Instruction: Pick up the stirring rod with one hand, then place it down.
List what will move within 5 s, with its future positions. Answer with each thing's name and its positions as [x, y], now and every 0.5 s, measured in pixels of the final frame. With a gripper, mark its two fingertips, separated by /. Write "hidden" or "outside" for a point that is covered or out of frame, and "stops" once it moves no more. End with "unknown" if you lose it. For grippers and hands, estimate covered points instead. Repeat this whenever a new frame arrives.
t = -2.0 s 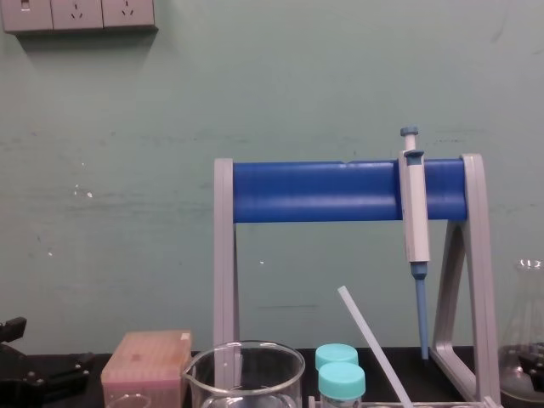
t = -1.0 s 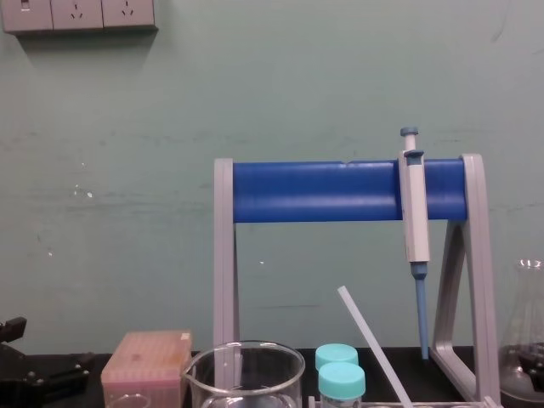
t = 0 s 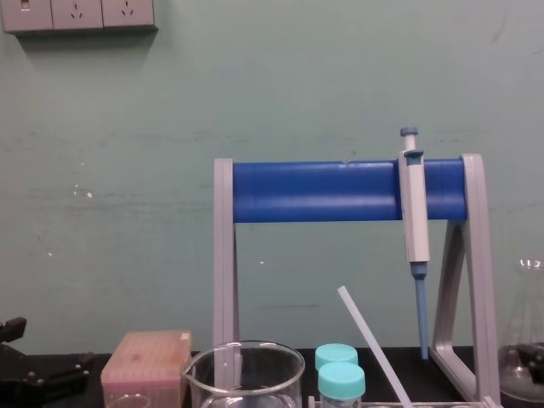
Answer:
white stirring rod: [405, 400] [405, 400] [405, 400] [405, 400] [405, 400] [405, 400] [405, 400] [405, 393] [407, 350] [434, 280] [460, 209]
right black gripper: [520, 354]/[542, 326] [436, 295]/[492, 275] [357, 296]/[407, 284] [326, 324]/[376, 303] [312, 334]/[361, 310] [314, 332]/[355, 312] [325, 326]/[346, 316] [337, 313]/[345, 308] [350, 260]/[358, 255] [389, 189]/[397, 184] [427, 117]/[436, 113]

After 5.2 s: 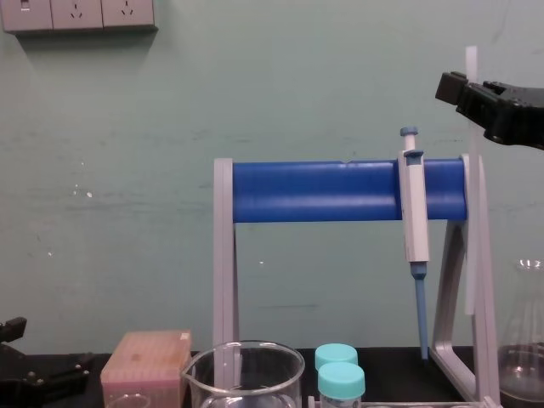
white stirring rod: [471, 180] [473, 184] [470, 189] [466, 193] [463, 196] [461, 200] [454, 209] [450, 215] [449, 217] [447, 231] [440, 276]
right black gripper: [443, 88]/[451, 84] [445, 91]/[453, 87] [441, 96]/[449, 92] [436, 101]/[445, 96] [434, 104]/[442, 100] [430, 107]/[438, 102] [422, 115]/[430, 110] [417, 121]/[426, 116] [417, 123]/[426, 118] [413, 135]/[422, 130] [403, 177]/[412, 172]

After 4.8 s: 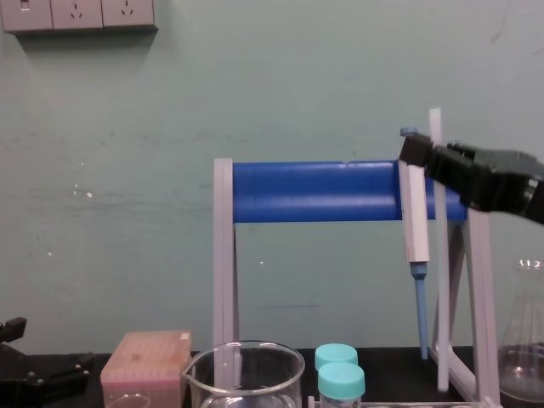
white stirring rod: [441, 250] [439, 315] [426, 317] [424, 349] [422, 376] [424, 388] [421, 389] [409, 396] [405, 401] stops
right black gripper: [406, 150]/[415, 145] [398, 218]/[407, 212] [388, 218]/[397, 212] [383, 251]/[393, 245] [379, 279]/[388, 274] [379, 292]/[389, 286] [377, 291]/[390, 284] [364, 294]/[394, 278] [369, 303]/[415, 280] [422, 321]/[472, 298] outside

